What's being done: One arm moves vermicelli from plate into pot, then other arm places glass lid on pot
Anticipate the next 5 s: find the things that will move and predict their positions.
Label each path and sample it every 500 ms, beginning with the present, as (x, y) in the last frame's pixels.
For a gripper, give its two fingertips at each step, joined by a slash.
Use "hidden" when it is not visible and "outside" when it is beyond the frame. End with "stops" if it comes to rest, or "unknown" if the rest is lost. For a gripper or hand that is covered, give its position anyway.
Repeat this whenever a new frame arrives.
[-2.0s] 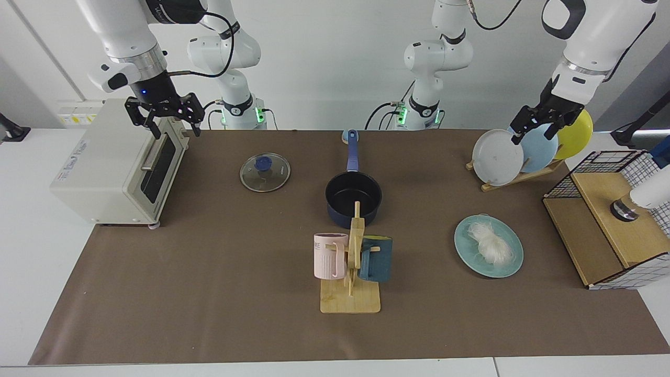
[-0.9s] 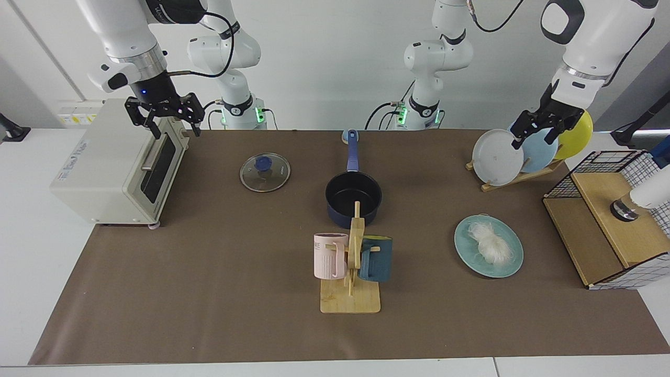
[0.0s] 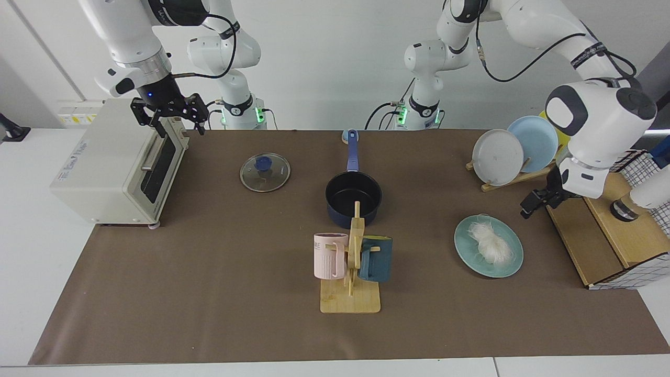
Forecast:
white vermicelli bundle: (490, 243) (490, 243) (490, 243) (490, 243) (491, 243) (494, 241) (483, 212) (453, 187) (397, 185) (365, 189) (362, 196)
robot's left gripper: (522, 220)/(548, 210) (493, 251)/(516, 240) (488, 258)/(509, 246) (480, 256)/(503, 247) (477, 251)/(499, 243) (486, 243)/(498, 238) (486, 208)/(499, 204) (402, 182)/(416, 179) (357, 180)/(370, 178) (350, 196)/(362, 193) (347, 200)/(358, 197)
robot's right gripper: (168, 137)/(204, 135) (196, 145)/(230, 142) (197, 146)/(231, 143) (209, 150)/(241, 148) (227, 157)/(258, 155) (245, 170)/(274, 169) (253, 169)/(280, 168) (253, 170)/(279, 170) (254, 170)/(278, 170) (259, 171)/(274, 171) (261, 171)/(273, 170)

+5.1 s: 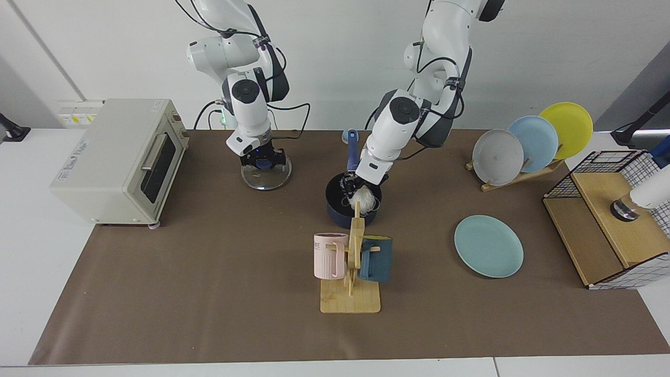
glass lid with blue knob: (266, 170) (241, 168) (235, 171) (261, 177) (306, 178) (334, 184) (344, 185) (353, 188) (354, 192) stops
robot's left gripper: (346, 201)/(358, 198) (345, 203)/(361, 199) (368, 188)/(393, 179) (437, 158)/(464, 150) (496, 150)/(525, 146) stops
robot's right gripper: (259, 172)/(271, 172) (236, 168)/(249, 167) (229, 171)/(244, 170) (246, 179)/(262, 179) (301, 177)/(315, 178) (330, 183)/(343, 185) (342, 184)/(356, 186) (347, 190)/(360, 192) (347, 191)/(360, 194) stops

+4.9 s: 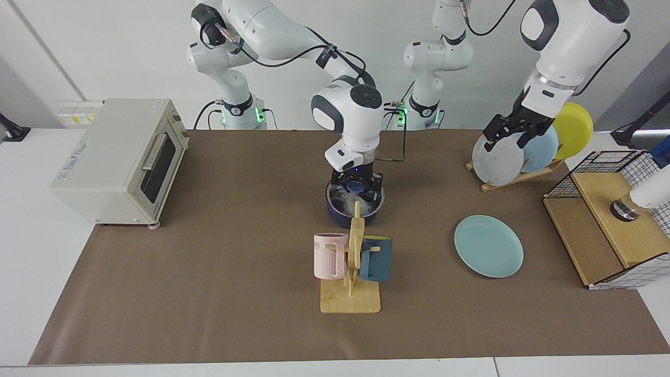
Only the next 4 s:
robot's right gripper: (349, 195)/(362, 197) (350, 194)/(363, 197) (349, 194)/(362, 197) (346, 194)/(359, 196) (339, 191)/(363, 197) (334, 179)/(363, 187) (301, 179)/(334, 183) (209, 181)/(247, 182) (148, 153)/(188, 152)

